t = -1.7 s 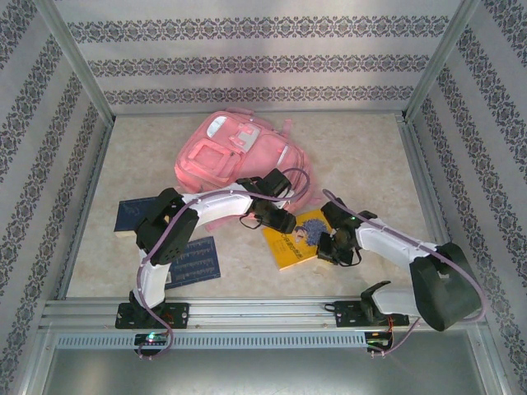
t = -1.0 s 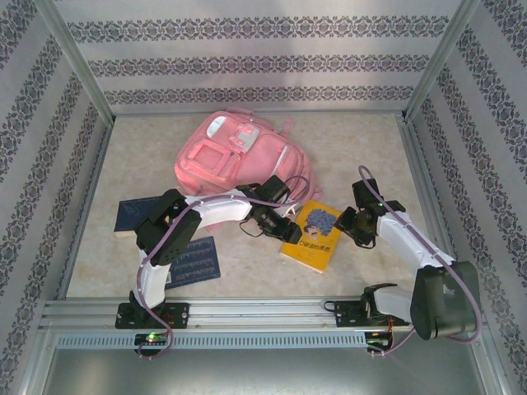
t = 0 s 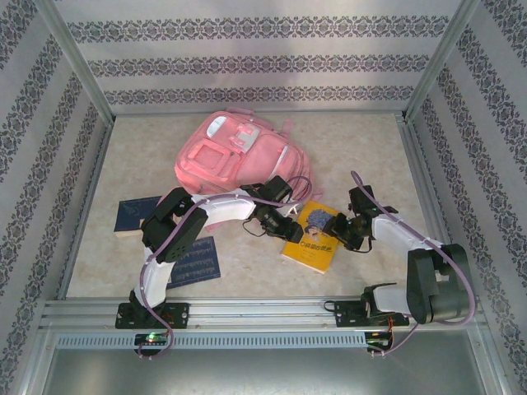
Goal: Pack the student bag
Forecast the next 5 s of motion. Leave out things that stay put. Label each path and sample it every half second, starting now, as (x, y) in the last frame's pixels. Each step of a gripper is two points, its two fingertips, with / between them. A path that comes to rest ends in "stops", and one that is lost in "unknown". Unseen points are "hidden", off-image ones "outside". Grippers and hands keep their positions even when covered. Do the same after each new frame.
yellow book: (314, 236) (313, 236) (311, 235) (311, 235) (311, 235) (333, 216) (307, 188) (281, 160) stops
robot's left gripper: (289, 239)/(299, 242) (288, 239)/(299, 242) (287, 239)/(298, 243) (287, 239)/(298, 243) (286, 239)/(297, 243) (285, 208)/(299, 213) (261, 180)/(277, 180) (269, 173)/(270, 172) (270, 166)/(271, 165) (270, 167)/(271, 166) (272, 171)/(273, 169)
robot's right gripper: (325, 233)/(336, 241) (324, 229)/(333, 236) (314, 223)/(324, 232) (308, 222)/(317, 233) (315, 230)/(318, 234) (334, 209)/(337, 211) (295, 171)/(297, 173) (289, 164)/(290, 165) (296, 159)/(306, 169) (296, 151)/(296, 154) (298, 167)/(299, 169)

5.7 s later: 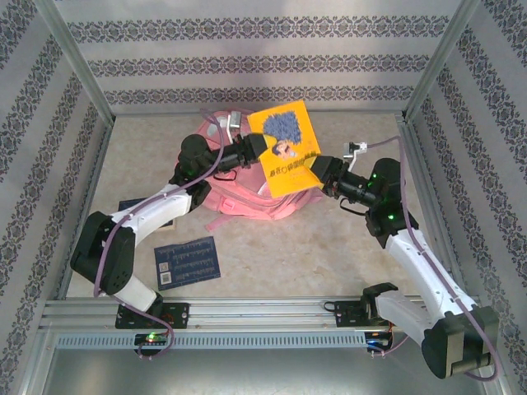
yellow book: (286, 148) (287, 121) (286, 120) (306, 140) (326, 161) (337, 202) (337, 213) (335, 215) (334, 215) (333, 215) (327, 202)
pink backpack: (245, 166) (245, 166) (245, 166) (245, 166) (245, 166) (245, 166) (245, 166) (245, 166) (245, 166) (245, 166) (252, 176)
robot's left gripper: (275, 142)/(275, 141) (272, 117)/(272, 115) (272, 116)/(272, 115) (273, 119)/(273, 117) (272, 139)/(277, 134) (277, 162)/(286, 161) (276, 170)/(286, 170) (272, 167)/(282, 167) (272, 168)/(283, 168) (283, 173)/(283, 173) (279, 159)/(279, 159)
robot's right gripper: (304, 163)/(307, 171) (306, 136)/(303, 147) (310, 129)/(309, 135) (305, 132)/(305, 136) (339, 154)/(341, 157) (349, 203)/(352, 205) (349, 206)/(353, 209) (347, 208)/(350, 211) (346, 209)/(350, 212) (346, 207)/(349, 210) (350, 192)/(353, 195)

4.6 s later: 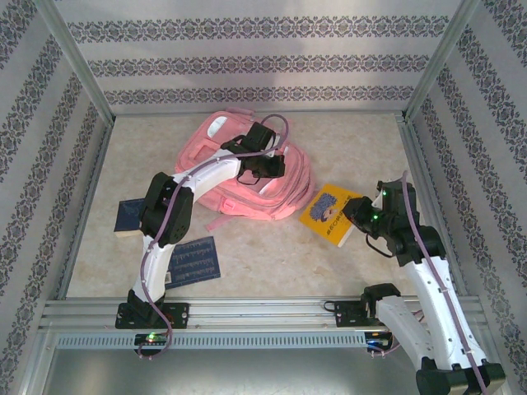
yellow book: (333, 215) (326, 199) (320, 183) (314, 176) (310, 175) (308, 182) (307, 191) (291, 191) (267, 181) (263, 172) (268, 169)
pink backpack: (245, 166) (254, 178) (264, 190) (270, 194) (273, 194) (272, 194) (271, 194) (270, 192) (268, 186) (268, 181) (273, 180)
robot's left gripper: (282, 173)/(282, 173) (278, 153)/(278, 153) (270, 155)/(276, 156) (290, 152)/(309, 160) (297, 172)/(315, 183) (299, 167)/(299, 168) (285, 152)/(286, 153) (281, 146)/(281, 146) (282, 145)/(282, 145) (281, 144)/(282, 144) (283, 138)/(284, 139)
robot's right gripper: (346, 207)/(349, 210) (350, 189)/(353, 191) (331, 177)/(332, 180) (322, 170)/(322, 173) (317, 169)/(317, 172) (318, 174)/(319, 177) (324, 194)/(326, 197) (315, 180)/(317, 183) (282, 176)/(283, 179) (270, 166)/(272, 169) (299, 165)/(301, 169)

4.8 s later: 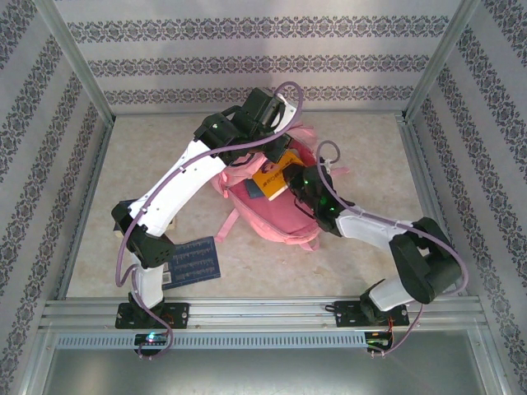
pink backpack: (270, 181) (277, 178) (282, 176) (281, 174) (280, 172) (279, 170) (273, 166) stops
dark blue book with QR codes: (188, 263) (188, 263) (188, 263) (188, 263) (188, 263) (188, 263) (188, 263) (188, 263) (212, 254) (228, 251) (240, 249)
robot's left gripper: (283, 140)/(283, 141) (294, 136)/(295, 136) (300, 132)/(301, 133) (298, 128)/(298, 129) (301, 138)/(304, 140) (295, 151)/(312, 154) (220, 172)/(244, 170) (187, 253)/(216, 244) (202, 255)/(230, 249) (231, 247)/(257, 244) (212, 260)/(232, 248)
robot's right gripper: (287, 168)/(288, 171) (294, 158)/(295, 162) (278, 143)/(282, 153) (293, 153)/(299, 164) (340, 180)/(349, 188) (357, 192)/(368, 198) (329, 192)/(340, 195) (298, 200)/(308, 198) (301, 205)/(311, 203) (286, 209)/(295, 208) (252, 223)/(263, 219)

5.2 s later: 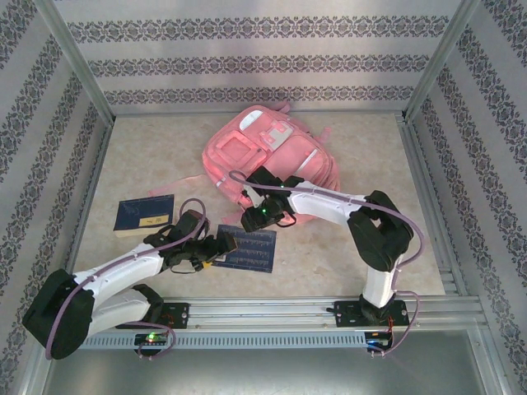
dark blue book with QR codes: (245, 249) (244, 246) (239, 249) (233, 252) (229, 255) (228, 254) (234, 244) (231, 211) (238, 190) (245, 178) (249, 179)
robot's left gripper: (215, 260)/(234, 248) (211, 243)/(231, 230) (209, 240)/(226, 228) (205, 261)/(221, 248) (206, 261)/(221, 248) (206, 262)/(221, 248) (204, 259)/(222, 245) (210, 221)/(226, 208) (228, 189)/(234, 181) (238, 178)/(238, 177) (240, 175)/(240, 174)
robot's right gripper: (248, 227)/(259, 222) (255, 235)/(267, 229) (254, 245)/(262, 242) (249, 248)/(256, 246) (241, 251)/(248, 251) (238, 250)/(244, 250) (239, 245)/(240, 245) (239, 209)/(240, 209) (251, 184)/(252, 185) (262, 177)/(270, 182) (256, 172)/(259, 176)

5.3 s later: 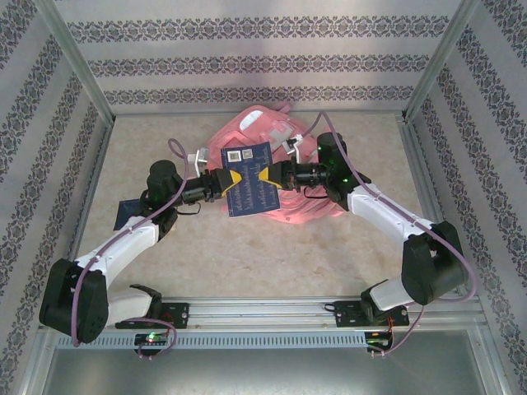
dark blue book with QR codes: (250, 179) (253, 188) (251, 160) (254, 136) (263, 128) (272, 119) (296, 141) (323, 170) (351, 199) (354, 206) (352, 207)
robot's left gripper: (240, 180)/(241, 177) (245, 185)/(245, 185) (243, 162)/(243, 161) (244, 117)/(244, 116) (249, 109)/(249, 107) (261, 116)/(261, 115) (269, 125)/(275, 119) (285, 159)/(297, 158) (297, 169)/(305, 169) (299, 174)/(307, 174) (295, 167)/(305, 168)
robot's right gripper: (260, 177)/(261, 178) (262, 188)/(262, 189) (278, 170)/(282, 176) (298, 142)/(301, 151) (298, 136)/(301, 146) (282, 123)/(284, 131) (318, 139)/(319, 141) (356, 196)/(358, 197) (360, 206)/(362, 208) (357, 208)/(359, 210) (355, 209)/(357, 211)

